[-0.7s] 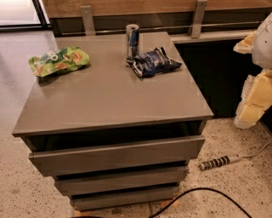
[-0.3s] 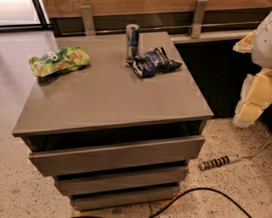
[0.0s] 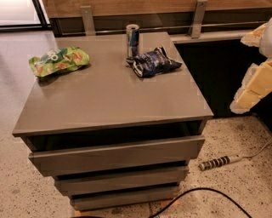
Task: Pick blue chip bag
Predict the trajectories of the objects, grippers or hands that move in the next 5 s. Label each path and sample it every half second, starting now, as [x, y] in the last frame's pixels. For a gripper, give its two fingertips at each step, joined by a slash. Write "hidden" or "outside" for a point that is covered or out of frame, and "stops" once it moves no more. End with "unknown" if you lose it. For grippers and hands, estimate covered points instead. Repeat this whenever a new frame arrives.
robot gripper: [234, 109]/[242, 40] [223, 94]/[245, 39] [214, 86]/[242, 38] [204, 81]/[235, 39] [195, 77]/[229, 40] [185, 72]/[218, 40] [175, 68]/[207, 40] [165, 69]/[191, 42] [160, 70]/[185, 44] [157, 71]/[177, 49] [158, 66]/[167, 55]

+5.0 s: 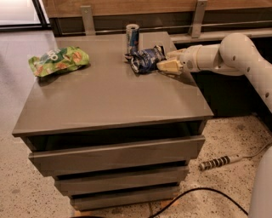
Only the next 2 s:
blue chip bag: [150, 60] [152, 58] [156, 57] [162, 54] [167, 46]
robot gripper: [158, 66]/[167, 55] [163, 62]/[167, 56] [170, 58]/[173, 54] [178, 52]/[180, 49] [184, 43]/[187, 40]

